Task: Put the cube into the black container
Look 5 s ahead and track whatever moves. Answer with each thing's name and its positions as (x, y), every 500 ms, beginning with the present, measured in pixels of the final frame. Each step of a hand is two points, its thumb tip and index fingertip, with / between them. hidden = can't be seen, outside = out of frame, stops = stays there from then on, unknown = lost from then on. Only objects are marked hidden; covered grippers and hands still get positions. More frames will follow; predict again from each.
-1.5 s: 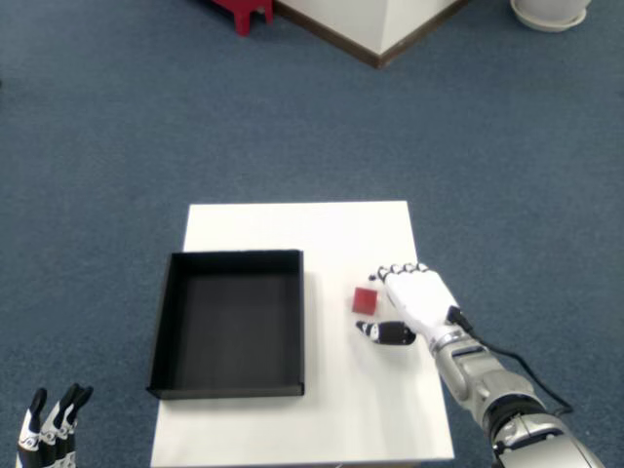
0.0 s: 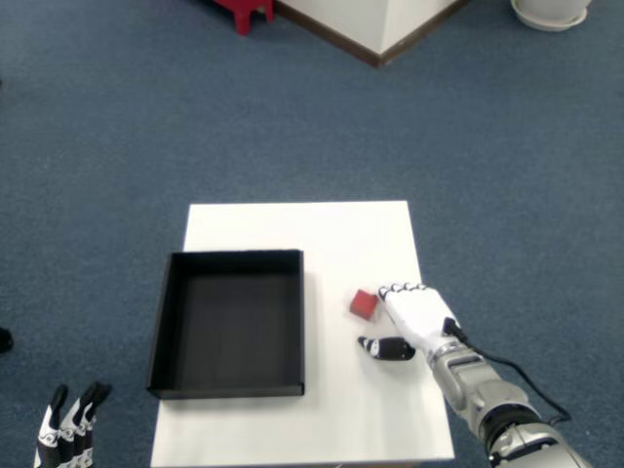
red cube: (364, 304) (364, 305) (365, 306) (365, 306) (365, 306) (363, 307) (360, 308) (367, 316) (376, 327) (425, 368) (425, 368)
left robot hand: (90, 466)/(63, 388) (97, 466)/(74, 390) (105, 466)/(84, 391) (112, 466)/(91, 393) (112, 466)/(90, 394) (112, 466)/(91, 393) (113, 466)/(92, 391) (110, 466)/(89, 391) (105, 466)/(84, 390) (102, 466)/(81, 394) (98, 466)/(78, 396)
right robot hand: (360, 339)/(380, 295) (359, 339)/(381, 296) (359, 338)/(382, 297) (357, 335)/(382, 298) (355, 331)/(378, 298) (349, 328)/(370, 296) (343, 325)/(363, 294) (349, 328)/(364, 302) (357, 332)/(367, 313) (370, 333)/(378, 331) (362, 332)/(369, 306)

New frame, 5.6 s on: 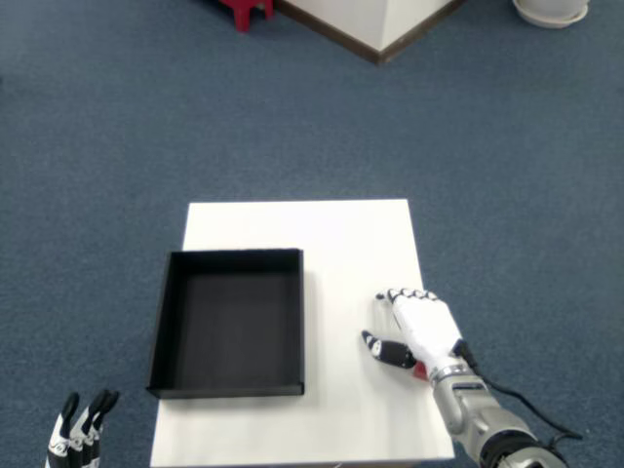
left robot hand: (96, 466)/(74, 396) (83, 466)/(60, 397) (72, 466)/(47, 392) (72, 466)/(46, 388) (67, 466)/(40, 390) (65, 466)/(38, 391) (69, 466)/(42, 391) (71, 466)/(44, 390) (70, 466)/(42, 391) (73, 466)/(47, 391) (74, 466)/(48, 390)
right robot hand: (365, 333)/(379, 296) (368, 335)/(388, 293) (369, 342)/(392, 296) (376, 349)/(401, 302) (383, 359)/(407, 311) (390, 369)/(415, 320) (397, 375)/(422, 327) (401, 377)/(429, 331) (404, 379)/(432, 334) (407, 384)/(435, 341) (411, 388)/(440, 351)

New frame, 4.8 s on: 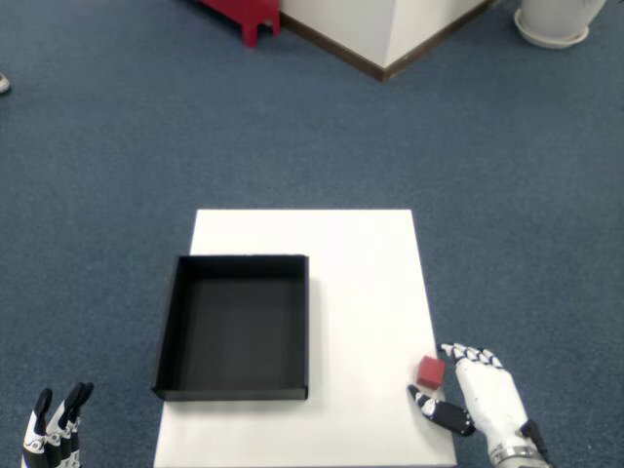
left robot hand: (74, 466)/(48, 391) (75, 466)/(48, 389) (89, 466)/(61, 386) (92, 466)/(64, 389) (92, 466)/(65, 389) (93, 466)/(67, 388) (95, 466)/(67, 385) (92, 466)/(63, 384) (87, 466)/(56, 385) (81, 466)/(49, 387) (87, 465)/(52, 384)
right robot hand: (410, 388)/(440, 348) (412, 389)/(441, 355) (414, 391)/(443, 362) (415, 392)/(445, 367) stops

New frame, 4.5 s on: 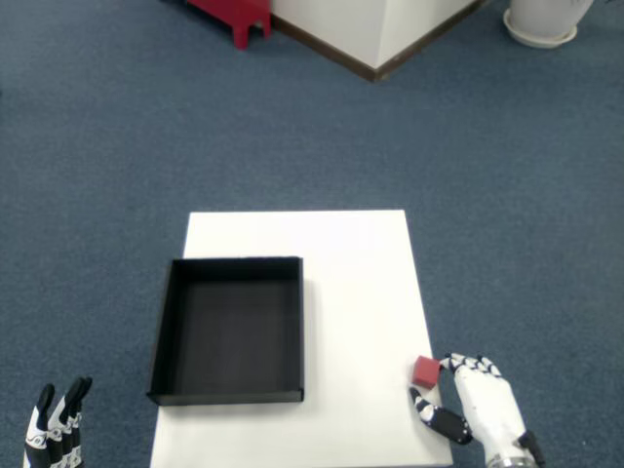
left robot hand: (81, 466)/(49, 387) (87, 465)/(52, 384) (94, 462)/(56, 381) (100, 459)/(59, 378) (100, 463)/(63, 382) (90, 466)/(58, 385) (84, 466)/(51, 385) (83, 463)/(41, 380) (68, 466)/(34, 386) (65, 466)/(28, 385) (70, 466)/(30, 378)
right robot hand: (412, 390)/(441, 366) (412, 390)/(440, 366) (411, 389)/(439, 367) (410, 389)/(438, 368) (416, 387)/(438, 370) (418, 389)/(438, 370) (420, 390)/(439, 370) (426, 390)/(445, 363) (434, 391)/(462, 343) (440, 396)/(471, 341) (418, 400)/(443, 340)

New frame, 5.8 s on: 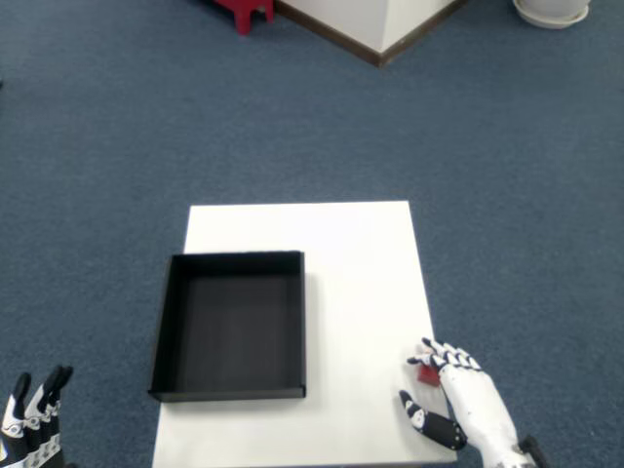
red cube: (430, 370) (437, 378) (439, 380) (449, 387) hidden hidden hidden hidden hidden hidden hidden
left robot hand: (70, 465)/(25, 375) (67, 466)/(30, 383) (66, 466)/(31, 385) (67, 466)/(32, 387) (66, 466)/(30, 390) (62, 466)/(27, 391) (59, 466)/(23, 390) (56, 466)/(19, 390) (67, 453)/(25, 380) (71, 449)/(27, 380) (70, 448)/(26, 380)
right robot hand: (402, 393)/(409, 361) (407, 396)/(416, 357) (407, 395)/(421, 349) (412, 392)/(427, 349) (419, 391)/(435, 351) (421, 393)/(437, 351) (419, 397)/(435, 353) (418, 401)/(434, 355) (392, 380)/(410, 329) (375, 373)/(393, 320) (406, 373)/(419, 326)

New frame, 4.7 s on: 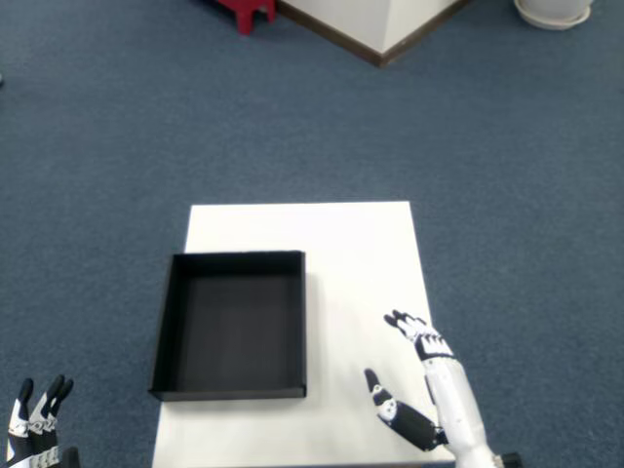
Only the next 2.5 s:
left robot hand: (71, 449)/(27, 381) (70, 446)/(25, 379) (69, 443)/(23, 376) (64, 443)/(23, 378) (58, 441)/(22, 378) (59, 440)/(26, 378)
right robot hand: (369, 371)/(386, 318) (431, 373)/(441, 331) (494, 375)/(495, 344) (503, 364)/(502, 341) (500, 357)/(496, 337) (496, 361)/(492, 342)

